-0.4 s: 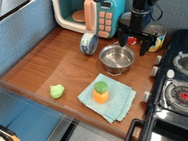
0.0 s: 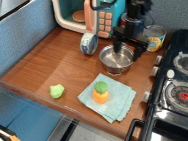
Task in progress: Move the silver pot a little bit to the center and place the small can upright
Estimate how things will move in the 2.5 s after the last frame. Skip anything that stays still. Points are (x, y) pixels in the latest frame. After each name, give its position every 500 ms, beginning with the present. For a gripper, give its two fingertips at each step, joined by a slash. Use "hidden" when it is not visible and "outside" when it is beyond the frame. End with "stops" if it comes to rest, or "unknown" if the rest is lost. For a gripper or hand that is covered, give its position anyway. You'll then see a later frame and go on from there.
silver pot: (117, 59) (110, 59) (103, 59) (100, 58) stops
small tuna can: (89, 44) (88, 43) (87, 42) (87, 41) (85, 38) (80, 39)
black robot gripper: (117, 52)/(135, 61) (105, 52)/(122, 58) (93, 51)/(109, 56) (87, 50)/(103, 54) (85, 40)/(100, 42) (80, 36)/(96, 37)

